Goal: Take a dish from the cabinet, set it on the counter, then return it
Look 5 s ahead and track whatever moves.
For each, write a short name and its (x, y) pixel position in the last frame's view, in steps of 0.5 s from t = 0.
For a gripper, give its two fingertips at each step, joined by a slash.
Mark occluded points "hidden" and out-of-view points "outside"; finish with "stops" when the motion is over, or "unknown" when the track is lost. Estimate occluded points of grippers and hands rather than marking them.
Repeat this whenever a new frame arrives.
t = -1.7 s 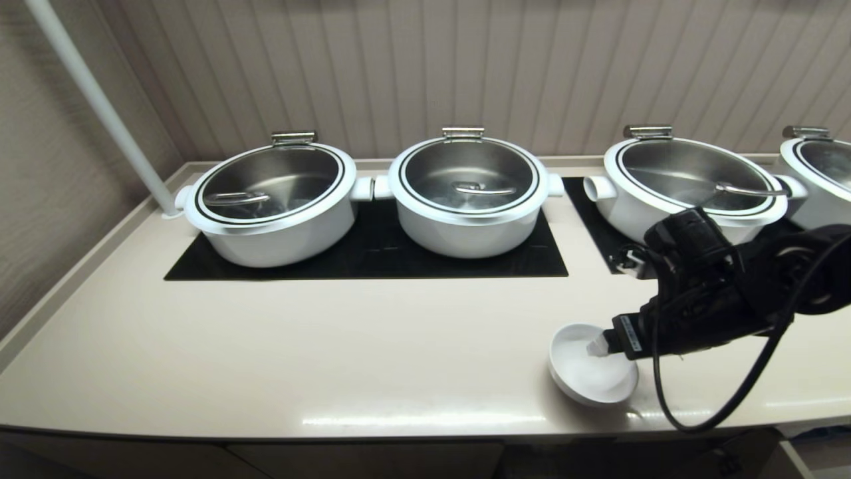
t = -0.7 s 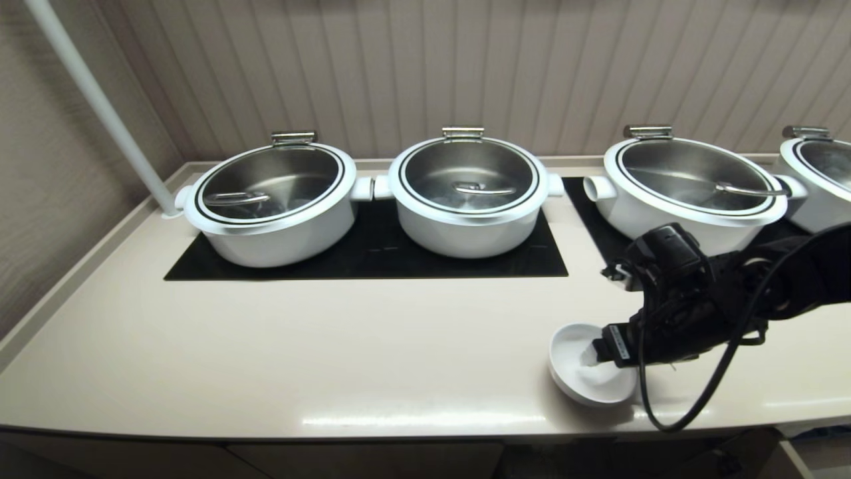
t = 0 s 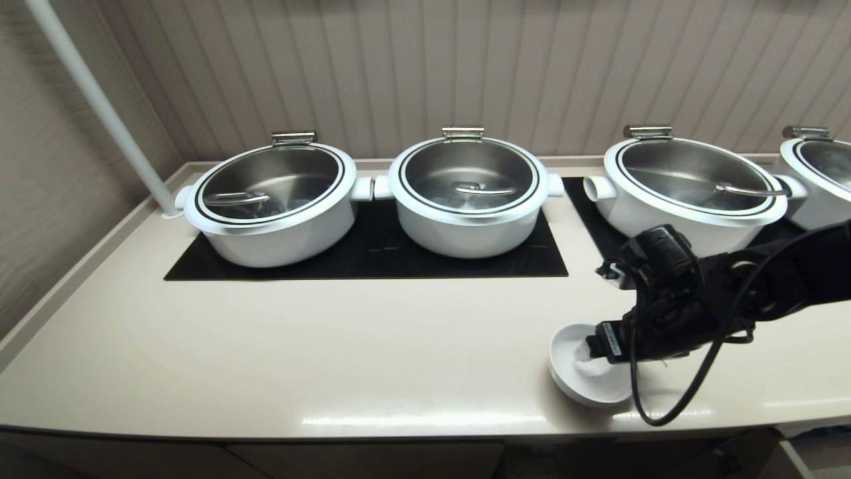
white bowl: (593, 366) (593, 366) (579, 347) (579, 346) (583, 346) (594, 340) (619, 350) (654, 384) (693, 447) (715, 478) hidden
robot's right gripper: (577, 361)/(635, 353) (579, 361)/(634, 354) (599, 358)/(613, 356) (603, 356)/(610, 355) (606, 354)/(612, 354) (615, 342)/(621, 343) (640, 345)/(646, 346) (677, 383)/(684, 384) (715, 442)/(722, 442) outside outside

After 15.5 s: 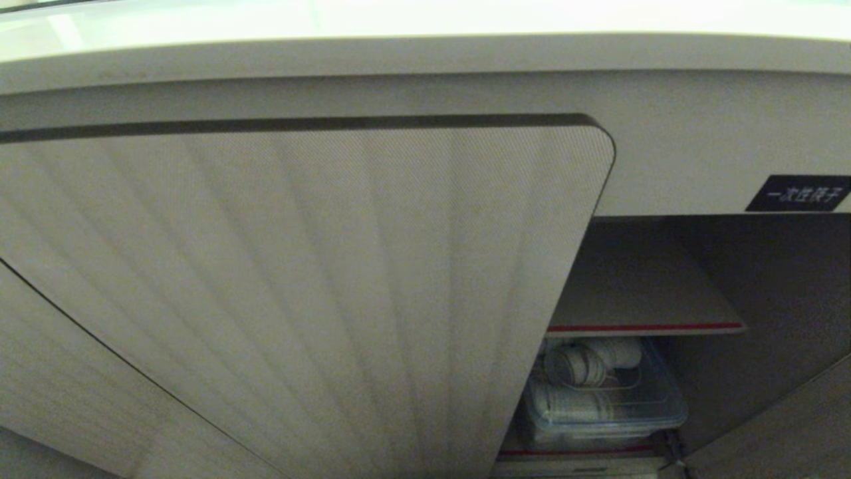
white bowl: hidden hidden hidden hidden hidden (665, 464) (648, 436) (642, 412) (636, 387) (641, 370) (644, 354)
robot's right gripper: outside outside outside outside outside outside (670, 448)/(676, 451) (660, 421)/(666, 424) (656, 402)/(662, 405) (661, 385)/(667, 388) (665, 370)/(671, 374)

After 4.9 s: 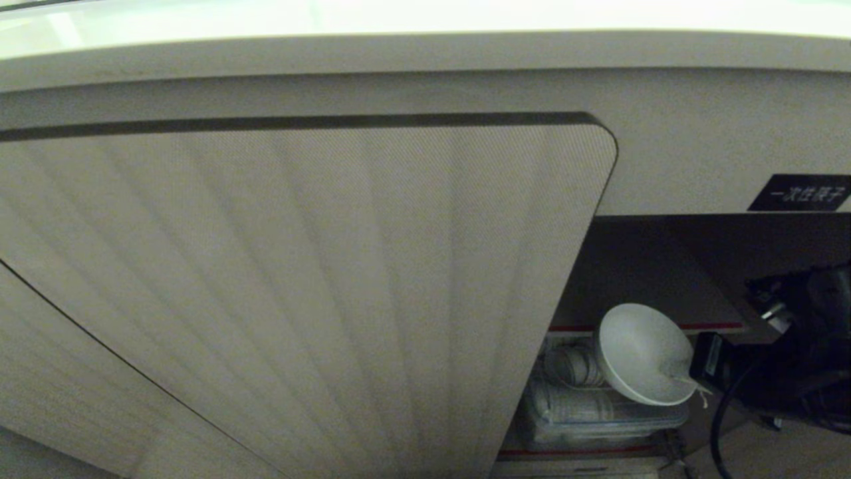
white bowl: (645, 355) (639, 343) (633, 330) (626, 320) (621, 309) (614, 298) (608, 285) (606, 282) (604, 284) (602, 282) (599, 278)
robot's right gripper: (665, 372)/(671, 376) (661, 358)/(667, 362) (654, 347)/(660, 351) (645, 335)/(651, 339) (638, 326)/(644, 330) (631, 316)/(636, 319) (626, 304)/(631, 308) (625, 300)/(630, 304) (624, 305)/(629, 309) (620, 302)/(625, 306) (617, 298)/(622, 302)

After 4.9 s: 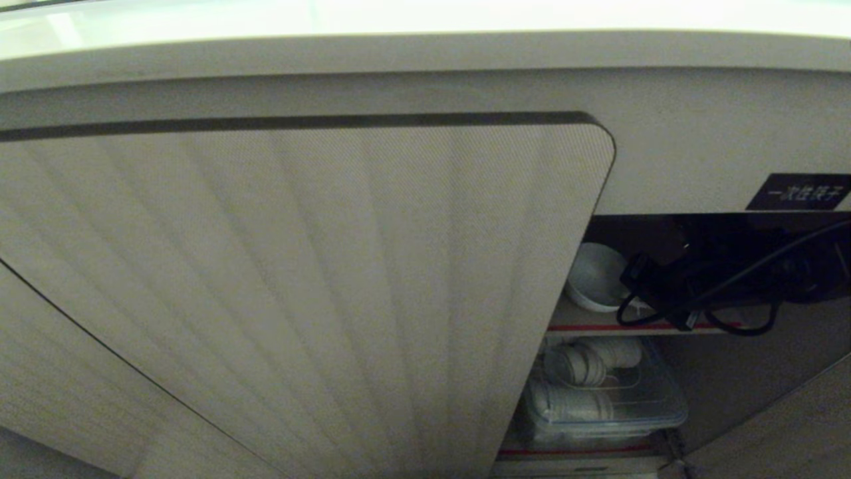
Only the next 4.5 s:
robot's right gripper: (617, 298)/(622, 302) (617, 294)/(622, 297) (614, 288)/(618, 291) (616, 299)/(621, 302) (616, 299)/(620, 303) (616, 299)/(621, 302) (606, 288)/(629, 305) (600, 274)/(640, 302) (595, 258)/(640, 289) (599, 254)/(650, 279)

